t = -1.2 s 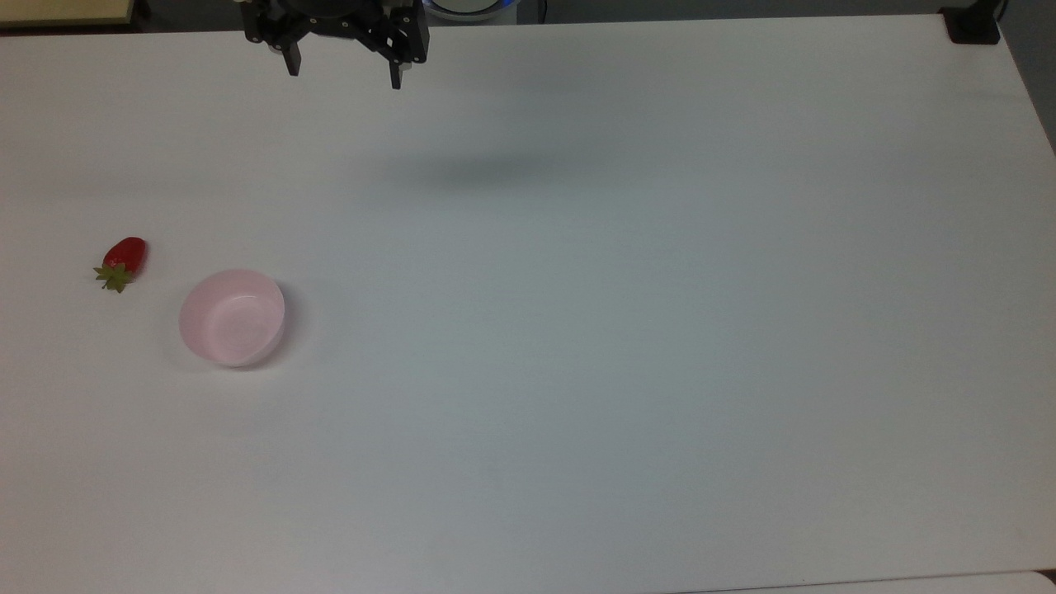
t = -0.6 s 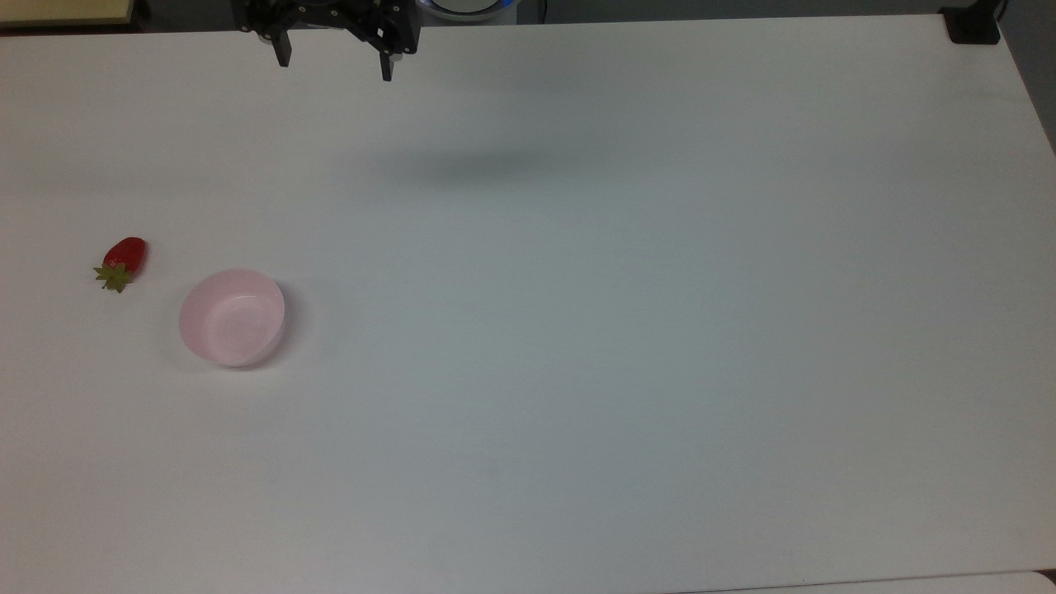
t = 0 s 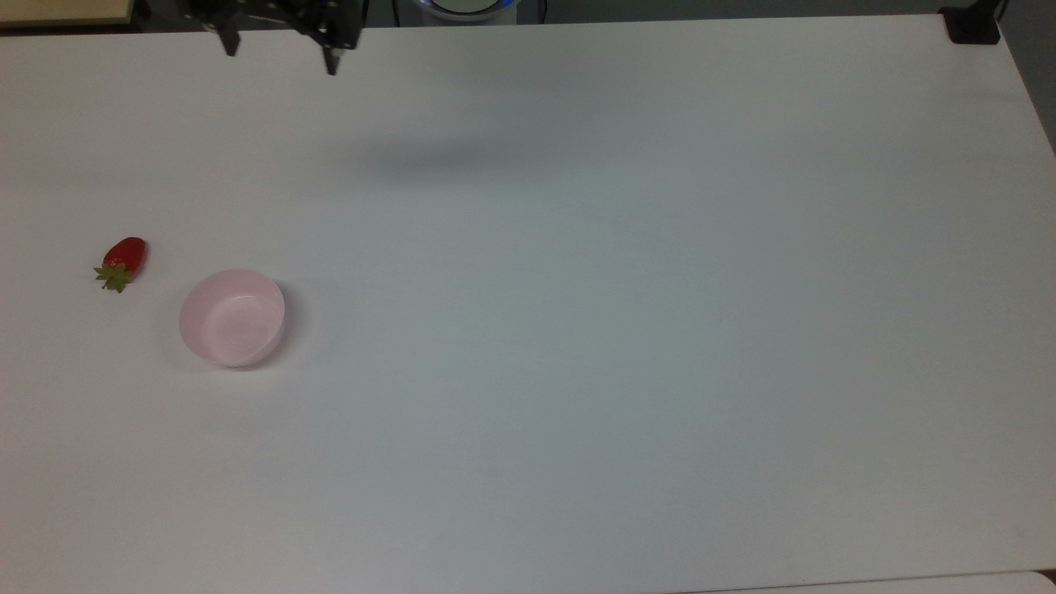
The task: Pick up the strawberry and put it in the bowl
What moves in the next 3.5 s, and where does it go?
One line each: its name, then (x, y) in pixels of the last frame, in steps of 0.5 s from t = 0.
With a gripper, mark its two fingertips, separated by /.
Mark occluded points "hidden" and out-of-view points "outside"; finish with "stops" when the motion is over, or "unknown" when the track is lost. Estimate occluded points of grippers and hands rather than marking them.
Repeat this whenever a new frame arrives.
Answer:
red strawberry: (122, 262) (122, 262) (122, 262) (122, 262) (121, 263) (118, 266) (138, 274) (195, 315)
black robot gripper: (231, 54)/(332, 73) (118, 60)/(214, 84) (48, 133)/(133, 159) (67, 216)/(136, 237) (89, 253)/(137, 270) (103, 267)/(135, 280) (125, 272)/(160, 288) (180, 312)/(216, 327)

